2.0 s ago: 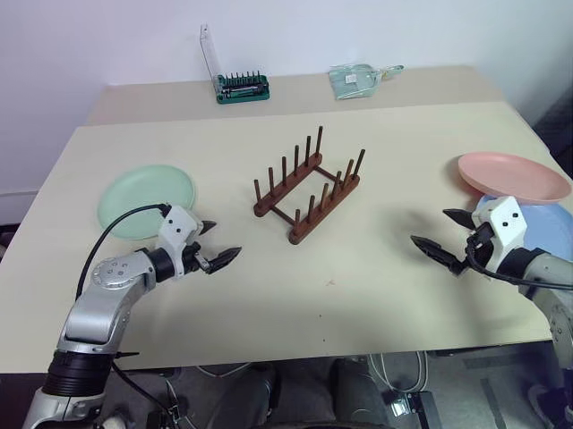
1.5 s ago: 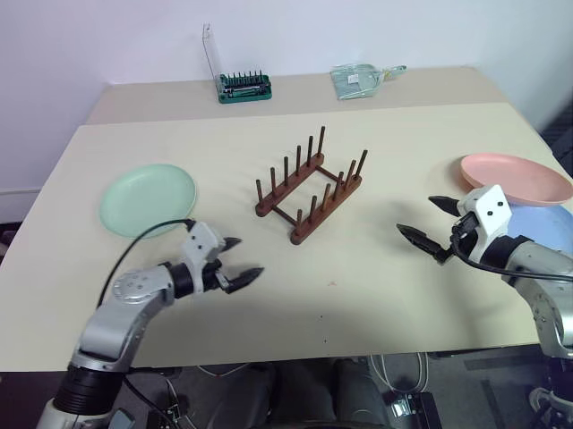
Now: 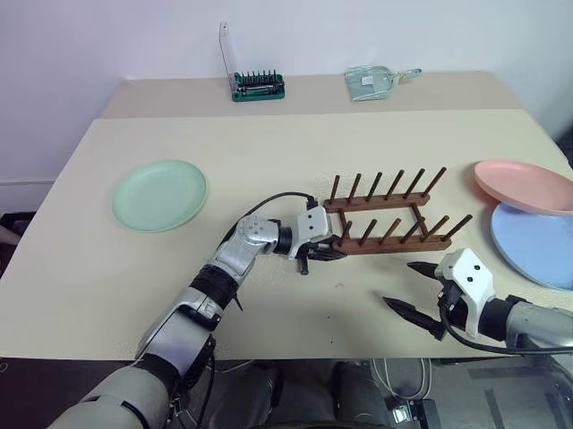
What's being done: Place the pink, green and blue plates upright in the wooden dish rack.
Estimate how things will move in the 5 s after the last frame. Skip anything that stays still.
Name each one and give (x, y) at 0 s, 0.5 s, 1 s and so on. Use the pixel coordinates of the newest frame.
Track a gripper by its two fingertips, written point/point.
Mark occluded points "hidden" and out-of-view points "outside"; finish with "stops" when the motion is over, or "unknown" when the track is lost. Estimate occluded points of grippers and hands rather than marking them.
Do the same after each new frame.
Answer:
wooden dish rack: (392, 218) (387, 217) (382, 212) (375, 187) (374, 181) (374, 181) (371, 181) (376, 181) (373, 181) stops
pink plate: (530, 187) (523, 184) (519, 182) (515, 181) (513, 177) (514, 178) (526, 147) (467, 68) (443, 119) (443, 145) (454, 153)
green plate: (160, 196) (155, 198) (152, 198) (150, 199) (148, 201) (148, 201) (143, 203) (149, 199) (148, 201) (147, 201) (143, 203)
blue plate: (548, 244) (541, 240) (537, 238) (533, 236) (532, 232) (532, 232) (526, 227) (534, 233) (531, 231) (531, 232) (525, 229)
left gripper: (346, 255)/(341, 239) (348, 265)/(344, 256) (350, 266)/(347, 263) (338, 224)/(336, 222) (330, 225)/(328, 223) (352, 244)/(351, 241) (340, 242)/(339, 239) (324, 230)/(322, 226) (324, 230)/(322, 226) (290, 222)/(285, 219) (115, 181)/(91, 184)
right gripper: (382, 298)/(406, 264) (403, 273)/(416, 256) (422, 245)/(426, 241) (418, 219)/(423, 215) (488, 217)/(495, 205) (526, 198)/(529, 187) (518, 189)/(521, 181) (460, 100)/(468, 97) (444, 139)/(452, 136) (431, 142)/(449, 123) (346, 190)/(361, 151)

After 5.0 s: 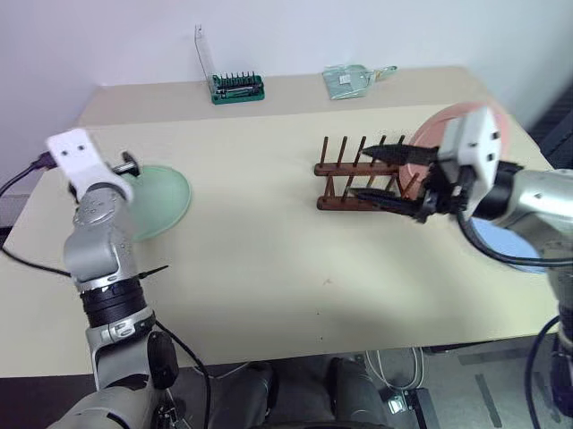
pink plate: (454, 153) (459, 156) (465, 157) (454, 152) (452, 151) (450, 154) (446, 151) (449, 150) stops
green plate: (143, 203) (147, 199) (193, 166) (295, 117) (307, 108) (357, 72) (385, 99) (389, 123) (387, 140) stops
blue plate: (525, 229) (530, 233) (535, 236) (524, 229) (522, 228) (520, 228) (517, 226) (519, 227) (522, 228) (538, 204) (558, 174)
left gripper: (115, 181)/(91, 184) (124, 220)/(116, 214) (154, 177)/(149, 172) (243, 110)/(240, 105) (258, 99)/(254, 95) (247, 156)/(224, 144) (304, 236)/(287, 213) (307, 240)/(291, 216) (307, 240)/(292, 217) (308, 242)/(293, 217) (311, 244)/(297, 218)
right gripper: (346, 190)/(361, 151) (338, 208)/(351, 175) (336, 214)/(348, 180) (312, 194)/(318, 150) (311, 167)/(307, 157) (349, 111)/(354, 106) (378, 111)/(385, 108) (383, 120)/(390, 117) (399, 131)/(427, 112) (470, 147)/(491, 127) (518, 167)/(529, 154)

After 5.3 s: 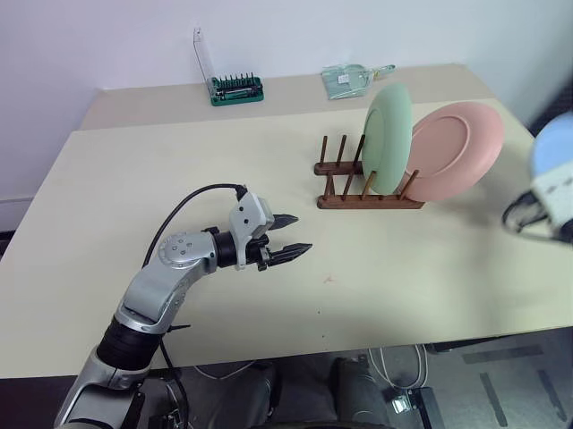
pink plate: (451, 152) (453, 153) (451, 152) (447, 151) (448, 151) (442, 150) (433, 145) (435, 146) (434, 148) (425, 148) (420, 147)
green plate: (388, 140) (389, 140) (387, 140) (382, 142) (384, 144) (379, 144) stops
blue plate: (569, 156) (376, 20) (340, 76) (338, 124) (340, 144) (335, 143) stops
left gripper: (312, 245)/(299, 218) (297, 237)/(283, 213) (289, 239)/(275, 215) (291, 239)/(277, 215) (295, 241)/(281, 217) (304, 243)/(290, 218) (308, 247)/(294, 221) (310, 251)/(295, 225) (307, 250)/(293, 225) (301, 246)/(287, 222) (281, 240)/(266, 216)
right gripper: (547, 180)/(552, 171) (407, 43)/(418, 37) (335, 71)/(343, 68) (331, 97)/(339, 94) (372, 103)/(389, 92) (459, 142)/(470, 133) (474, 160)/(478, 155) (466, 157)/(471, 152) (475, 162)/(480, 157) (481, 166)/(485, 162) (498, 181)/(501, 177)

